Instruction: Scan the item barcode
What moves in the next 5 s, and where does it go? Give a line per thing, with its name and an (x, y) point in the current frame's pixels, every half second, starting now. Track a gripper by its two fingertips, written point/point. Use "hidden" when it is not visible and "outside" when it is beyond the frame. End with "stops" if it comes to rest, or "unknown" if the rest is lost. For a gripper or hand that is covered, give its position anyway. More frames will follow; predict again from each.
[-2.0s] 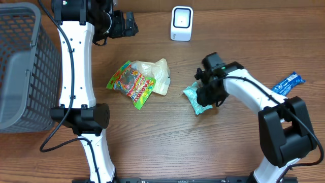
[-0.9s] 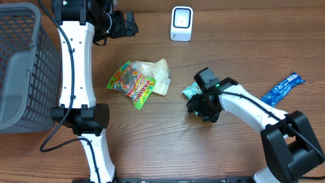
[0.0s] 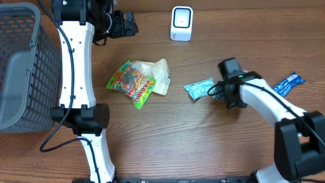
teal packet: (200, 88) (198, 88) (197, 87) (195, 82) (193, 66) (199, 43) (205, 20) (199, 6) (189, 5) (189, 4) (186, 5)
robot's right gripper: (218, 93)/(236, 99) (200, 84)/(214, 89) (202, 79)/(215, 84) (206, 81)/(206, 81) (201, 47)/(201, 46) (208, 29)/(208, 29) (206, 8)/(207, 8) (197, 13)/(197, 13) outside (180, 1)/(180, 1) (177, 3)/(177, 3)

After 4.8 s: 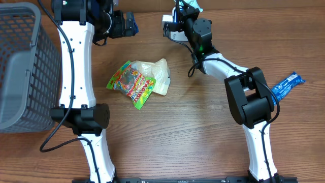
teal packet: (189, 4) (182, 7) (180, 7) (177, 9) (182, 28) (217, 56) (248, 81) (256, 91) stops
green Haribo candy bag: (132, 84) (132, 84) (132, 84) (132, 84) (132, 84) (132, 84) (132, 84) (132, 84) (132, 84) (134, 95) (155, 100)
robot's right gripper: (179, 1)/(179, 1) (175, 8)/(175, 8) (173, 10)/(173, 10) (171, 13)/(171, 13) (177, 10)/(177, 10) (219, 48)/(219, 48) (267, 81)/(268, 81) (221, 56)/(234, 60) (137, 81)/(151, 72) (136, 89)/(136, 89) (173, 89)/(173, 89)

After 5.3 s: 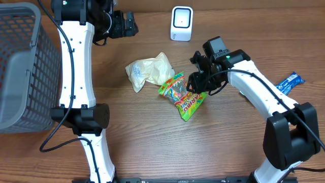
green Haribo candy bag: (183, 96) (183, 96) (182, 95) (180, 94) (190, 88) (207, 76) (211, 74) stops
robot's right gripper: (188, 90)/(197, 88) (171, 97)/(184, 86) (174, 104)/(185, 92) (180, 106)/(180, 106) (198, 89)/(198, 89) (205, 79)/(205, 79) (211, 77)/(211, 77) stops

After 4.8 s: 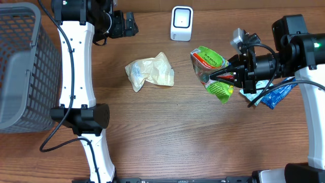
green Haribo candy bag: (212, 73) (212, 72) (213, 73) (214, 78) (216, 82) (220, 34) (212, 12) (206, 12) (203, 14) (211, 30) (265, 59)
robot's right gripper: (211, 77)/(211, 77) (212, 77)/(212, 77) (213, 79)/(213, 79) (221, 90)/(221, 90) (221, 88)/(221, 88) (220, 34)/(220, 34) (206, 13)/(206, 13) (199, 23)/(199, 23) (199, 19)/(199, 19) (190, 38)/(190, 38) (282, 60)/(282, 60)

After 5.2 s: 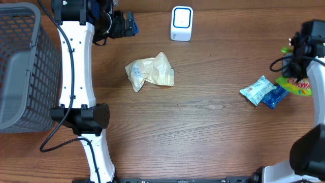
green Haribo candy bag: (296, 72) (277, 77) stops
beige plastic pouch: (150, 71) (150, 71) (150, 71) (150, 71) (150, 71) (150, 71) (150, 71) (150, 71) (150, 71) (148, 71) (170, 82)
robot's right gripper: (294, 72)/(295, 72) (278, 74)/(293, 75) (259, 58)/(282, 62) (247, 58)/(266, 62) (227, 57)/(248, 60) (218, 55)/(241, 58) (203, 54)/(224, 56) (165, 56)/(185, 59) (161, 62)/(179, 69) (159, 71)/(170, 75) (189, 84)/(190, 84)

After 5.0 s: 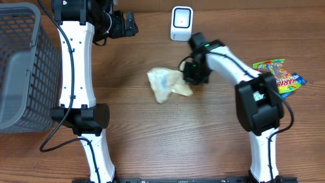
beige plastic pouch: (170, 82) (190, 91) (193, 93) (195, 96) (193, 90) (183, 70) (185, 54) (193, 40) (201, 26) (201, 29) (200, 32)
robot's right gripper: (189, 84)/(190, 84) (207, 68)/(223, 66) (185, 70)/(199, 75) (190, 89)/(196, 91) (181, 79)/(182, 80) (179, 63)/(179, 63) (185, 48)/(185, 48) (197, 5)/(197, 5) (202, 17)/(201, 17) (202, 17)/(201, 17) (188, 39)/(188, 39)

